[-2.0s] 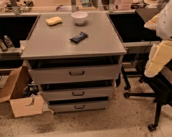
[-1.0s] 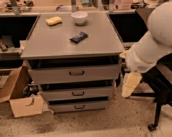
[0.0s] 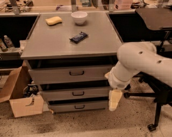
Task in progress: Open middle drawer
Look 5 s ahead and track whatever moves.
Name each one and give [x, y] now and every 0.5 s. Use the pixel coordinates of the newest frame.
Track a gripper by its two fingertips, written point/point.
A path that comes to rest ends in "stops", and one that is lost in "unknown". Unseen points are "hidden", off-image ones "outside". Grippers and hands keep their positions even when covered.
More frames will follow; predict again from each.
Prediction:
robot gripper: [105, 76]/[112, 110] [99, 91]/[106, 123] [97, 97]/[103, 127] [97, 95]/[104, 124] [96, 89]/[104, 117] [97, 85]/[104, 110] [96, 83]/[102, 105] [95, 85]/[100, 105] [95, 86]/[97, 101] [94, 88]/[95, 97] [94, 90]/[95, 98]

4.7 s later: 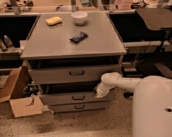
gray drawer with black handle: [77, 94] [77, 95] [77, 95] [77, 96] [77, 96] [77, 96] [78, 97] [78, 99] [78, 101] stops
robot gripper: [94, 89]/[95, 97] [94, 91]/[95, 99] [94, 91]/[95, 99] [93, 88]/[97, 106] [93, 86]/[98, 109] [93, 91]/[98, 113] [94, 95]/[97, 111] [94, 100]/[96, 110] [94, 105]/[96, 112] [94, 106]/[96, 114] [94, 107]/[96, 115]

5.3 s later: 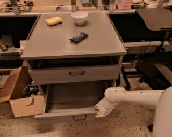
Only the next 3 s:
robot gripper: [94, 108]/[96, 116] [95, 109]/[96, 118] [95, 110]/[96, 119] [95, 111]/[96, 119] stops

